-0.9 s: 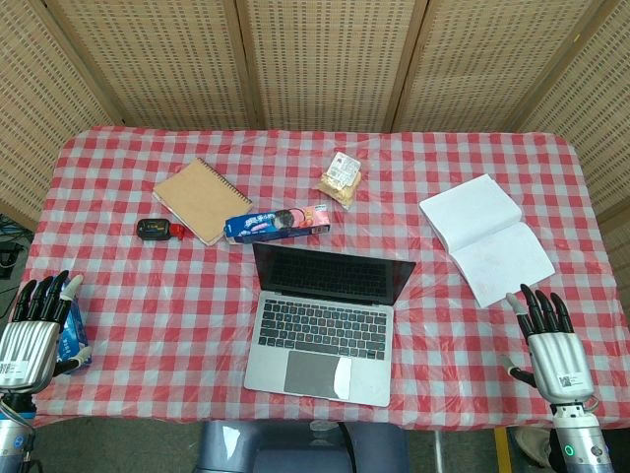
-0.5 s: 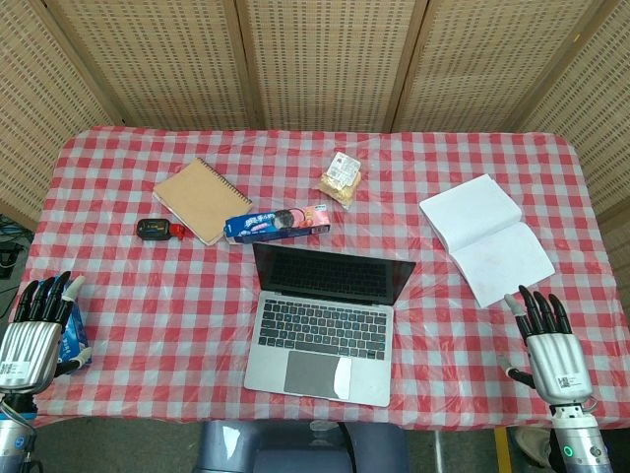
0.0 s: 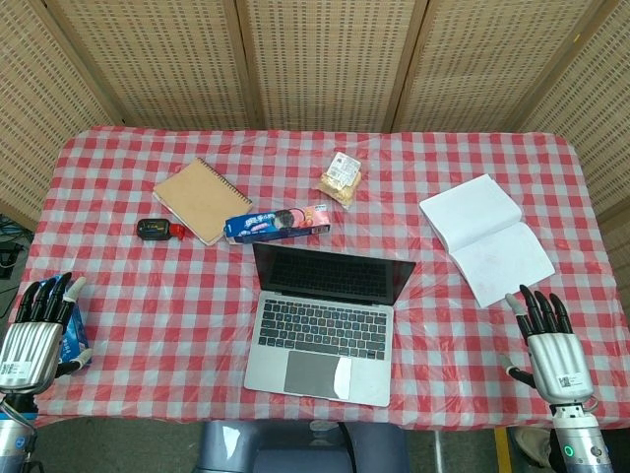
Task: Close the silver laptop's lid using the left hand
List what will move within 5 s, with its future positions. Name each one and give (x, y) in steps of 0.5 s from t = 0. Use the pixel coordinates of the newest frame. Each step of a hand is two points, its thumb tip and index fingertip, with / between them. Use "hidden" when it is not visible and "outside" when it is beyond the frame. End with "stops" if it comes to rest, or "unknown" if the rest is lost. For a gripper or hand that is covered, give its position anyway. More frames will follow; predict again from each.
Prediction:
silver laptop: (326, 323) (326, 323) (326, 323) (326, 323) (326, 323) (326, 323) (326, 323) (326, 323) (325, 327) (324, 336) (322, 346)
left robot hand: (90, 352)/(84, 279) (91, 354)/(87, 281) (106, 315)/(121, 256) (142, 277)/(173, 230) (202, 245)/(243, 206) (267, 224)/(299, 207) (313, 225)/(335, 225) (328, 240)/(343, 244) (330, 255)/(342, 258) (328, 272)/(339, 276) (321, 294)/(331, 300)
right robot hand: (501, 357)/(508, 296) (501, 356)/(509, 296) (508, 351)/(517, 291) (517, 345)/(528, 287) (528, 339)/(542, 281) (537, 334)/(554, 277) (544, 332)/(563, 276) (543, 332)/(563, 277) (542, 332)/(561, 277) stops

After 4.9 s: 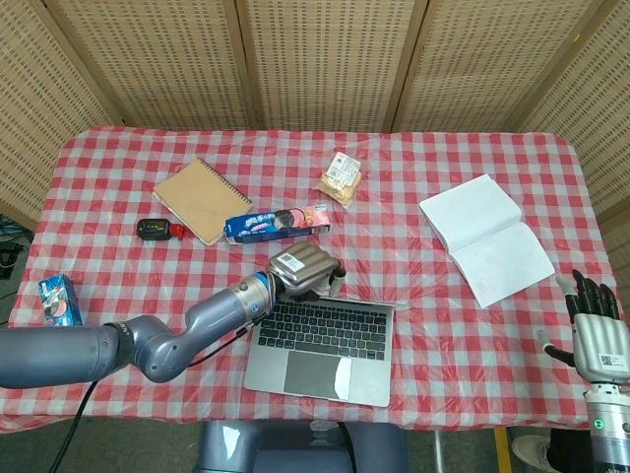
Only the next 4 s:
left robot hand: (323, 290)/(333, 295) (314, 313)/(324, 320) (301, 336)/(312, 343) (293, 350)/(302, 357) (290, 357)/(297, 367) (285, 363)/(291, 373) (283, 358)/(296, 362) (233, 338)/(248, 310) (167, 316)/(177, 252)

